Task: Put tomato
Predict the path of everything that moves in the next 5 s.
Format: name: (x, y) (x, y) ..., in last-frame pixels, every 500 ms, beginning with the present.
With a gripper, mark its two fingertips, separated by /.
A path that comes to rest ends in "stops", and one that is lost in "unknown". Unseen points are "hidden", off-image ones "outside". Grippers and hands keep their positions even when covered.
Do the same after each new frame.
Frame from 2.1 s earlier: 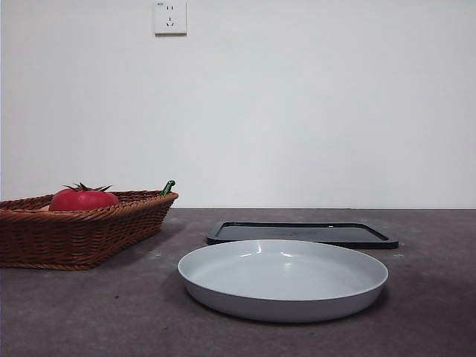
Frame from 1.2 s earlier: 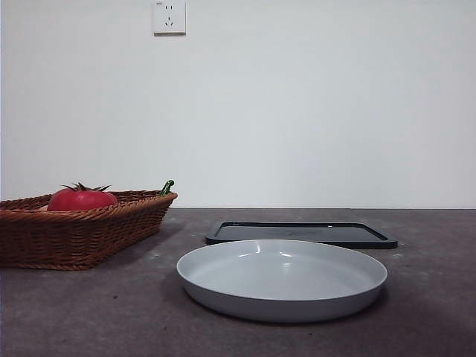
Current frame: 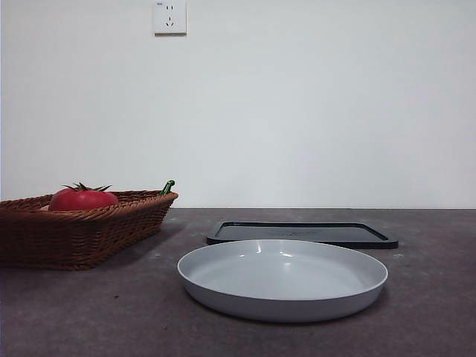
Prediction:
red tomato: (83, 217) (83, 217) (83, 217) (83, 217) (83, 217) (83, 217) (81, 217) (79, 212) (127, 113) (229, 121) (271, 233)
left gripper: outside outside outside (33, 119)/(88, 97) (58, 163)/(110, 158) (69, 194)/(119, 194) (66, 203)/(116, 205) (64, 199)/(113, 202) (104, 104)/(156, 99) (208, 116)/(261, 99) (251, 214)/(309, 218)

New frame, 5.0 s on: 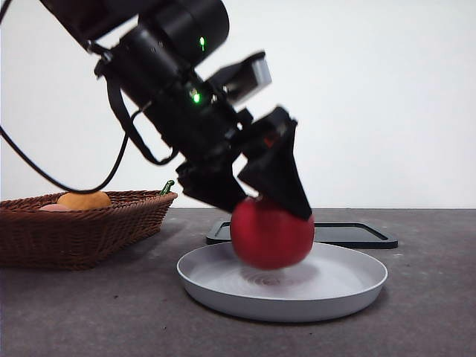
red tomato: (271, 232) (272, 244) (275, 244) (276, 245) (277, 245) (277, 245) (277, 245) (286, 245) (301, 245) (296, 246) (286, 214)
left gripper: (251, 213)/(309, 218) (251, 225)/(310, 230) (247, 215)/(310, 211) (129, 96)/(183, 71) (48, 48)/(85, 8) (28, 41)/(58, 0) stops
right gripper: outside outside outside (435, 0)/(470, 10) (407, 3)/(448, 49) (352, 22)/(391, 76) (275, 142)/(321, 166) (251, 212)/(303, 216) (247, 245)/(307, 236) (252, 252)/(307, 241) (248, 221)/(302, 207)

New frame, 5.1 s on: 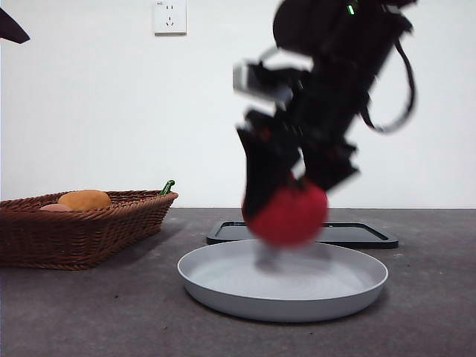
red tomato: (285, 210) (288, 155) (297, 197) (296, 212) stops
right gripper: (248, 216)/(301, 202) (261, 159)/(305, 152) (273, 201)/(313, 191) (276, 178)/(318, 173) (306, 80)/(348, 84) (369, 0)/(408, 26) (426, 5)/(461, 56) (430, 19)/(454, 49) (440, 31)/(447, 38) stops

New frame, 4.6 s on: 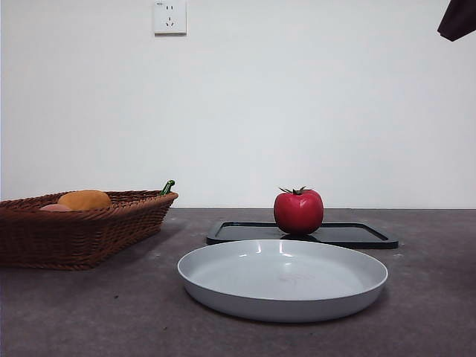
right gripper: (440, 31)/(447, 38) (440, 31)/(447, 38) (440, 31)/(447, 38) (440, 31)/(447, 38) (440, 31)/(447, 38) (440, 31)/(447, 38) (448, 23)/(455, 30) (461, 10)/(469, 18) outside outside outside

